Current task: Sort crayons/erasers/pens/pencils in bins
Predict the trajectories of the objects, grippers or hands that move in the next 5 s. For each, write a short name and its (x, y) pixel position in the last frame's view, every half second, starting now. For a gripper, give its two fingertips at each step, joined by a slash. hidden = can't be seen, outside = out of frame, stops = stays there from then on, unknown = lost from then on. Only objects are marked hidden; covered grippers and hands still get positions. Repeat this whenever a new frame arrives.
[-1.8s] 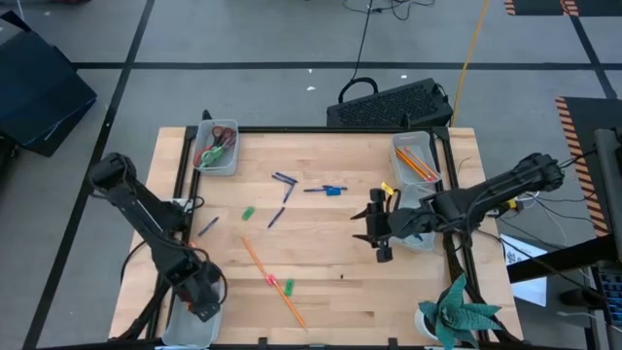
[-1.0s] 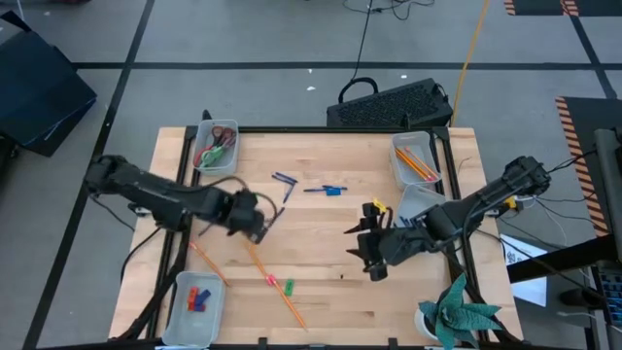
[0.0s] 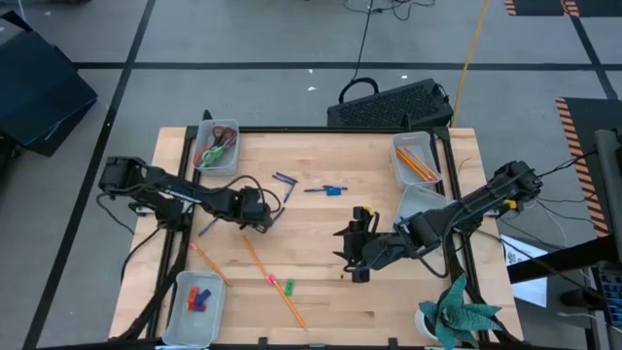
robot's left gripper: (246, 213)/(252, 217) (248, 215)/(251, 216) (250, 222)/(254, 224) (206, 283)/(210, 285) (196, 299)/(200, 301) (183, 308)/(196, 314) (264, 277)/(277, 281) (294, 288)/(303, 291) (281, 283)/(291, 285) (284, 282)/(294, 285) (288, 280)/(290, 281)
robot's right gripper: (333, 251)/(334, 235) (339, 256)/(339, 240) (354, 256)/(352, 240) (359, 266)/(354, 251) (329, 306)/(324, 289) (329, 289)/(324, 271) (362, 249)/(358, 230) (383, 253)/(377, 237) (376, 260)/(372, 244) stops

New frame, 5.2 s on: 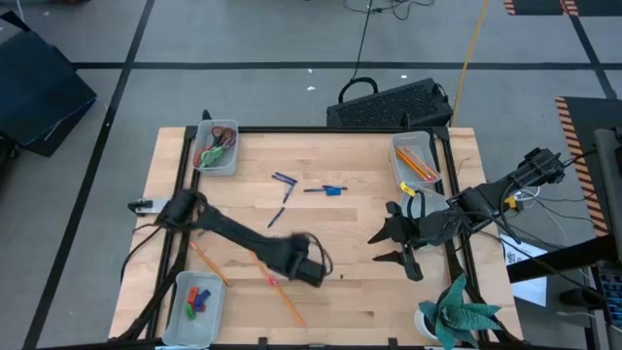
robot's left gripper: (296, 268)/(299, 270) (226, 288)/(230, 290) (196, 303)/(199, 306) (193, 304)/(198, 310) (210, 302)/(217, 317) (257, 227)/(264, 242) (287, 181)/(295, 195) (287, 179)/(295, 193) (285, 178)/(294, 191) (273, 187)/(281, 200) (254, 172)/(262, 182)
robot's right gripper: (372, 259)/(369, 244) (370, 259)/(366, 243) (357, 274)/(353, 259) (340, 285)/(339, 269) (339, 244)/(341, 228) (331, 208)/(333, 195) (333, 202)/(334, 190) (327, 200)/(327, 188) (333, 203)/(333, 191) (337, 202)/(337, 195) (335, 206)/(334, 201)

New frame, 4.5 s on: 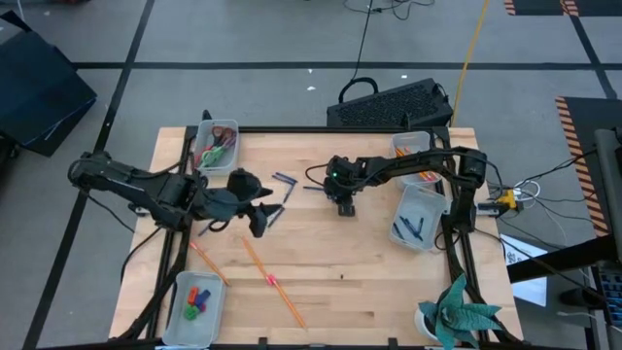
light blue eraser: hidden hidden (322, 218) (323, 219) (322, 218) (321, 214) (243, 285) (203, 311) hidden (213, 298) (215, 296)
robot's left gripper: (274, 190)/(282, 203) (254, 170)/(263, 181) (274, 210)/(280, 211) (313, 218)/(319, 217) (322, 217)/(327, 216) (320, 214)/(321, 214) (243, 285)/(243, 285) (201, 312)/(203, 312) (193, 309)/(207, 310) (248, 238)/(256, 237) (246, 258)/(254, 256)
robot's right gripper: (337, 202)/(336, 195) (335, 205)/(335, 201) (325, 219)/(324, 214) (321, 220)/(321, 215) (321, 220)/(321, 214) (321, 224)/(321, 212) (326, 224)/(327, 205) (324, 219)/(324, 201) (329, 223)/(327, 206) (331, 231)/(329, 213) (333, 236)/(332, 218)

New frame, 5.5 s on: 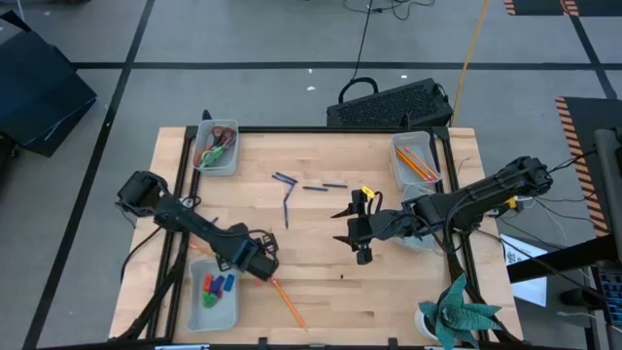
orange pencil with pink cap: (257, 259) (262, 258) (263, 258) (264, 255) (265, 253) (265, 253) (265, 254) (263, 254) (264, 254) (270, 249) (283, 251)
blue crayon: (286, 216) (300, 215) (314, 213) (324, 212) (334, 211) hidden hidden hidden hidden (366, 208) (370, 208)
robot's left gripper: (251, 252)/(258, 250) (262, 238)/(269, 237) (263, 241)/(270, 242) (265, 245)/(267, 245) (269, 234)/(270, 235) (279, 209)/(280, 209) (272, 227)/(281, 231) (267, 229)/(273, 232) (270, 229)/(276, 232) (279, 224)/(280, 225) (313, 218)/(313, 218)
robot's right gripper: (333, 236)/(332, 218) (333, 234)/(332, 216) (335, 234)/(335, 216) (335, 236)/(335, 218) (333, 239)/(333, 221) (324, 229)/(327, 212) (324, 228)/(328, 212) (325, 232)/(329, 217) (326, 241)/(330, 226) (334, 262)/(336, 248) (353, 251)/(356, 237)

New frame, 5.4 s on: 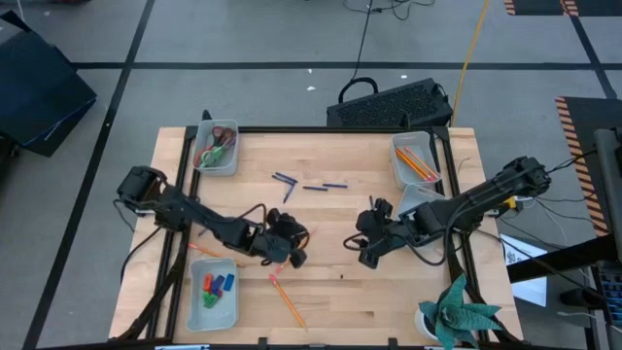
orange pencil with pink cap: (294, 253) (295, 255) (296, 253) (301, 233) (312, 204) (333, 160) (346, 150) (351, 156) (381, 144) (414, 156) (419, 166)
robot's left gripper: (307, 230)/(309, 233) (311, 232)/(318, 240) (309, 232)/(313, 235) (313, 230)/(313, 230) (333, 178)/(334, 179) (349, 118)/(350, 119) (368, 129)/(368, 129) (369, 137)/(371, 140) (327, 128)/(336, 143) (284, 116)/(296, 133) (281, 118)/(292, 137)
robot's right gripper: (352, 240)/(356, 227) (348, 244)/(353, 231) (346, 248)/(350, 236) (348, 235)/(351, 222) (350, 193)/(356, 180) (342, 158)/(343, 145) (347, 157)/(345, 147) (346, 154)/(346, 153) (366, 143)/(366, 142) (420, 150)/(421, 149) (421, 166)/(422, 165)

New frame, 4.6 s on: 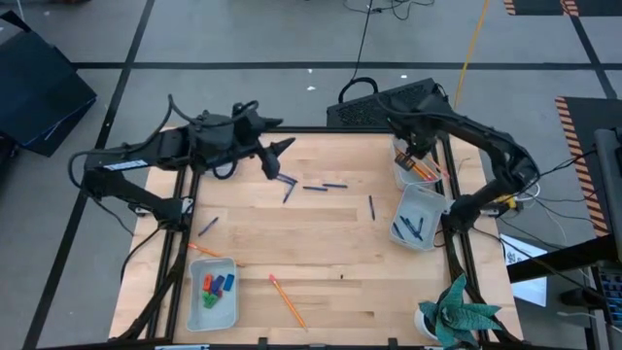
orange pencil with pink cap: (289, 302) (289, 302) (289, 302) (289, 302) (289, 302) (288, 302) (287, 302) (290, 298) (297, 289) (318, 200) (340, 161)
robot's left gripper: (283, 119)/(294, 137) (279, 115)/(290, 134) (265, 106)/(277, 124) (261, 170)/(268, 187) (288, 252)/(280, 270) (281, 277)/(275, 285) (278, 277)/(272, 283) (275, 280)/(274, 282) (284, 272)/(283, 273) (311, 206)/(311, 208) (330, 183)/(330, 185)
robot's right gripper: (424, 154)/(425, 154) (420, 165)/(421, 164) (413, 161)/(420, 155) (375, 150)/(382, 141) (347, 195)/(346, 180) (343, 233)/(343, 217) (343, 242)/(345, 227) (343, 242)/(345, 227) (349, 236)/(351, 221) (349, 204)/(354, 186) (325, 180)/(326, 165)

